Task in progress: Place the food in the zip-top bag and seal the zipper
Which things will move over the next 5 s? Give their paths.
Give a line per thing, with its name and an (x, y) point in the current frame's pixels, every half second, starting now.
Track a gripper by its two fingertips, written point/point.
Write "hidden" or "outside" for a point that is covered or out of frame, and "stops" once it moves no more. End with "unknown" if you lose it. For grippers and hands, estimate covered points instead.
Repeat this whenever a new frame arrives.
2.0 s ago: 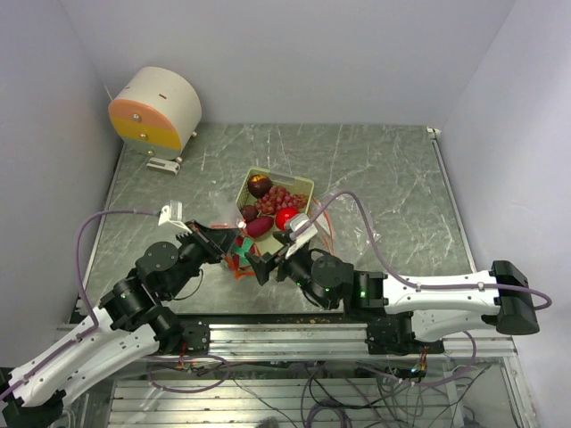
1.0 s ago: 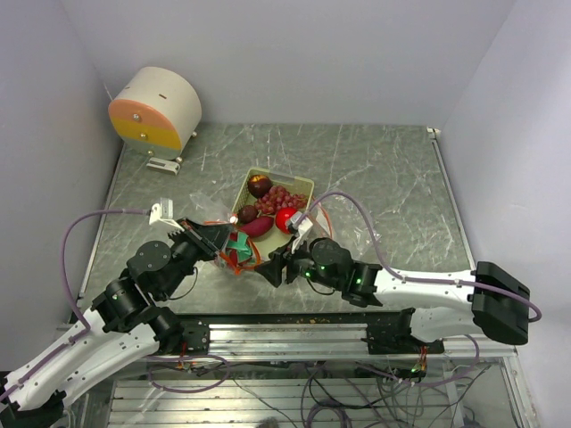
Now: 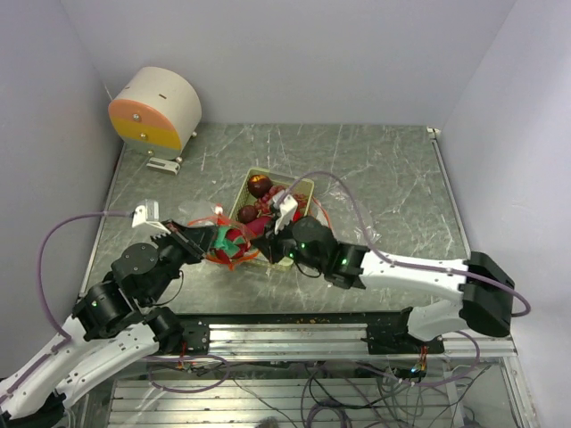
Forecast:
clear zip-top bag with orange zipper: (222, 238) (226, 230) (230, 224) (220, 240) (210, 256) (209, 260) (209, 260) (207, 261) (206, 260) (204, 258) (202, 255)
red tomato: hidden hidden (289, 220) (290, 220) (291, 219) (290, 220) (289, 222) (285, 218) (272, 216) (248, 226) (224, 236)
pink dragon fruit with green leaves: (231, 243) (236, 241) (240, 239) (227, 248) (213, 257) (208, 261) (207, 262) (206, 263) stops
orange-red mango: hidden hidden (225, 216) (219, 226) (213, 235) (207, 240) (206, 242) (205, 242) (203, 240) (199, 237) (195, 234)
robot's left gripper: (215, 226)/(215, 226) (189, 220)/(189, 220) (204, 222)/(204, 222) (165, 213)/(165, 213) (183, 233)/(183, 233) (187, 235)/(187, 235) (186, 235)/(186, 235) (184, 236)/(184, 236) (187, 236)/(187, 236) stops
robot's right gripper: (251, 240)/(252, 239) (249, 209)/(250, 207) (237, 189)/(237, 188) (235, 211)/(238, 205) (258, 219)/(280, 201) (271, 221)/(299, 207) (273, 221)/(296, 209) (274, 221)/(295, 211) (254, 219)/(269, 201) (220, 248)/(230, 227) (197, 249)/(212, 230)

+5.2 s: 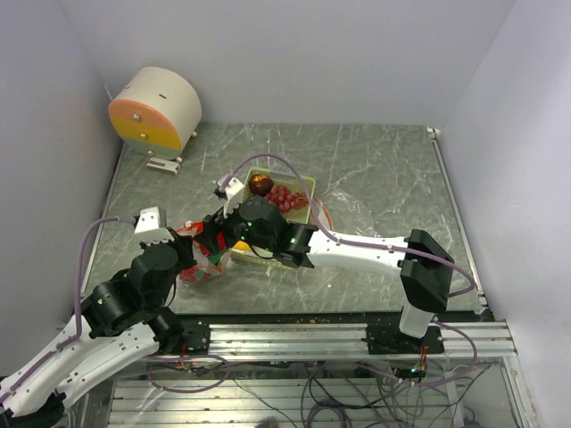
clear zip-top bag with orange zipper: (201, 254) (202, 255) (203, 255) (203, 254) (203, 252) (209, 252) (214, 257) (218, 269) (224, 274) stops
red tomato: (212, 241) (213, 250) (214, 260) (209, 260) (202, 260) (208, 261) (218, 266) (227, 280) (230, 284) stops
pink dragon fruit with green leaves: (202, 265) (201, 264) (201, 262) (207, 265) (214, 268) (213, 262) (212, 259) (214, 267) (217, 271) stops
orange-red mango: (194, 232) (196, 234) (199, 237) (202, 239) (205, 240) (210, 238) (215, 238) (217, 246) (221, 252) (224, 255) (217, 256)
robot's left gripper: (191, 236)/(191, 236) (190, 237)/(190, 237) (190, 237)/(190, 237) (190, 237)/(190, 237) (173, 233)/(178, 232) (166, 234)/(193, 226) (144, 227)/(175, 217) (165, 221)/(193, 220) (196, 229)/(225, 231) (205, 235)/(225, 238) (219, 239)/(219, 239)
robot's right gripper: (196, 237)/(214, 220) (192, 251)/(218, 226) (218, 241)/(242, 223) (236, 253)/(238, 252) (217, 230)/(219, 229) (217, 240)/(217, 239) (239, 257)/(239, 255) (246, 269)/(245, 268) (251, 273)/(250, 271) stops

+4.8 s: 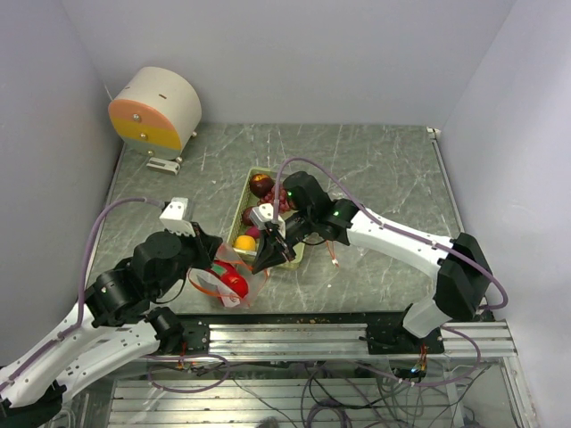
clear zip-top bag with orange zipper: (227, 276) (215, 279) (204, 281) (200, 282) (195, 283) (195, 286) (195, 285) (233, 269) (247, 275) (250, 276) (250, 270)
red tomato: (234, 286) (226, 291) (218, 295) (209, 297) (200, 298) (197, 298) (202, 295) (245, 278) (267, 281) (272, 279) (271, 273)
pink dragon fruit with green leaves: (221, 273) (211, 276) (200, 278) (194, 276) (187, 272) (189, 274) hidden (234, 268) (235, 287) (235, 288) (236, 280)
orange-red mango: (224, 256) (206, 257) (189, 259) (187, 253) (188, 247) hidden hidden (212, 255) (210, 278) (209, 282) (210, 273)
robot's left gripper: (219, 239)/(220, 239) (187, 232)/(187, 232) (177, 228)/(177, 228) (176, 222)/(176, 222) (172, 219)/(172, 219) (175, 217)/(175, 217) (173, 217)/(173, 217) (137, 217)/(162, 211) (177, 215)/(206, 235) (192, 224)/(216, 245) (176, 230)/(201, 259)
robot's right gripper: (252, 272)/(251, 271) (245, 246)/(245, 221) (203, 259)/(214, 221) (184, 257)/(205, 225) (173, 266)/(198, 236) (166, 264)/(198, 238) (184, 249)/(187, 247) (227, 226)/(228, 225) (227, 257)/(226, 255) (231, 247)/(230, 245) (234, 248)/(233, 246)

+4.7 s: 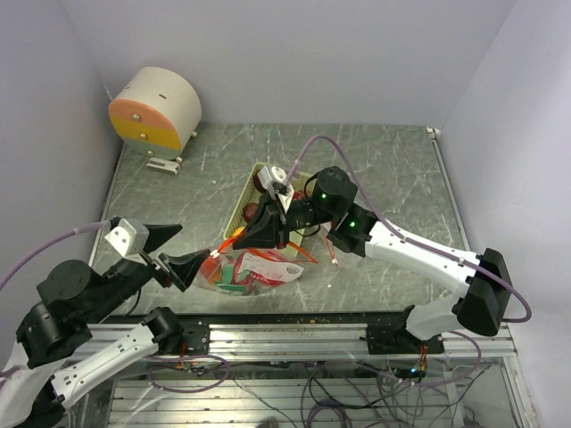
clear zip-top bag with orange zipper: (251, 268) (250, 272) (250, 273) (248, 270) (239, 270) stops
red tomato: (270, 271) (271, 276) (271, 276) (266, 274) (254, 276) stops
pink dragon fruit with green leaves: (235, 277) (236, 283) (235, 283) (230, 280) (218, 284) (222, 288) (223, 290) (220, 290) (218, 288) stops
orange-red mango: (210, 270) (211, 276) (210, 277) (206, 274) (194, 281) (196, 286) (197, 289) (196, 290) stops
robot's left gripper: (183, 226)/(209, 249) (184, 237)/(207, 269) (213, 231)/(233, 264) (224, 246)/(224, 246) (217, 242)/(217, 242) (223, 247)/(223, 247) (221, 248)/(221, 248) stops
robot's right gripper: (233, 245)/(232, 244) (234, 248)/(233, 247) (234, 249)/(234, 247) (234, 249)/(233, 247) (246, 245)/(243, 215) (212, 254)/(213, 229) (207, 252)/(207, 235) (205, 251)/(204, 242) (199, 248)/(199, 240) (199, 247)/(199, 241) (205, 249)/(204, 240)

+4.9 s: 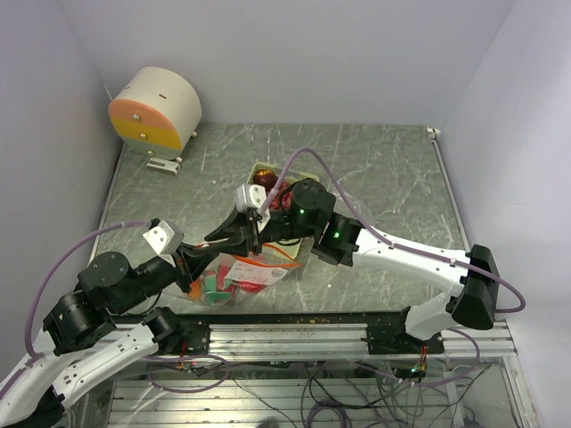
clear zip-top bag with orange zipper: (237, 274) (237, 274) (229, 275) (209, 269) (183, 257) (197, 268) (199, 267) (203, 268) (205, 268) (202, 268) (216, 272)
red tomato: (251, 277) (250, 277) (246, 279) (228, 270) (204, 254) (223, 265) (225, 265) (229, 266) (231, 267) (227, 265) (241, 266)
pink dragon fruit with green leaves: (217, 286) (216, 285) (211, 292) (194, 285) (173, 277) (192, 287) (194, 283) (198, 285) (200, 287) (195, 282) (212, 285)
orange-red mango: (193, 287) (192, 286) (186, 292) (170, 289) (148, 286) (163, 292) (166, 289) (168, 291) (171, 292) (167, 288) (185, 287)
robot's left gripper: (218, 250)/(218, 250) (218, 250)/(218, 250) (211, 250)/(211, 250) (187, 242)/(187, 242) (159, 236)/(159, 236) (179, 242)/(179, 242) (191, 242)/(191, 242) (192, 242)/(192, 242) (190, 243)/(190, 243) (190, 243)/(190, 243) (185, 236)/(192, 242)
robot's right gripper: (205, 249)/(204, 240) (205, 248)/(205, 244) (217, 241)/(216, 237) (233, 246)/(232, 243) (240, 245)/(240, 232) (221, 245)/(220, 223) (208, 252)/(206, 231) (204, 239)/(206, 220) (200, 245)/(200, 226) (198, 241)/(197, 236) (201, 246)/(200, 243)

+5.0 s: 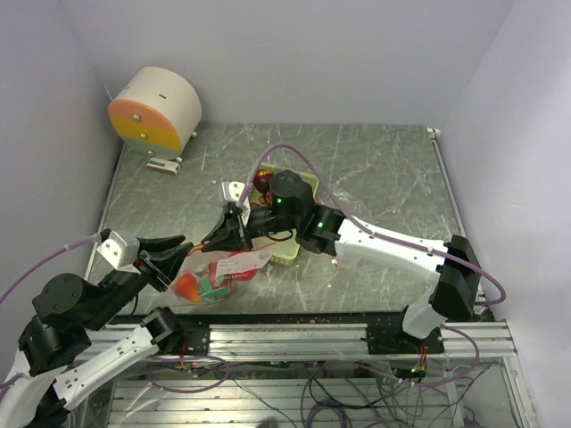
clear zip-top bag with orange zipper: (217, 273) (219, 274) (228, 271) (239, 264) (243, 262) (244, 262) (238, 267) (231, 273) (222, 285) (219, 289) (219, 289)
red tomato: (243, 266) (244, 267) (250, 262) (256, 256) (257, 258) (257, 262) (253, 267) (248, 272) (241, 283) (239, 287) hidden
pink dragon fruit with green leaves: (213, 285) (216, 286) (225, 283) (231, 278) (231, 276) (230, 274) (226, 276) (223, 277) stops
orange-red mango: (186, 287) (191, 291) (200, 289) (207, 286) (206, 282) (205, 279) (204, 279) (203, 279) (199, 282) stops
robot's left gripper: (185, 236)/(193, 242) (200, 246)/(212, 265) (207, 247)/(217, 271) (228, 240)/(234, 258) (218, 242)/(225, 261) (219, 239)/(226, 256) (236, 244)/(236, 244) (231, 240)/(231, 240) (222, 231)/(222, 231) (190, 215)/(190, 215) (180, 214)/(180, 214)
robot's right gripper: (201, 247)/(201, 245) (204, 250)/(203, 247) (214, 242)/(213, 239) (226, 242)/(225, 240) (237, 233)/(236, 231) (238, 236)/(237, 234) (243, 241)/(242, 239) (251, 245)/(243, 223) (241, 253)/(235, 230) (231, 303)/(230, 275) (204, 317)/(205, 287)

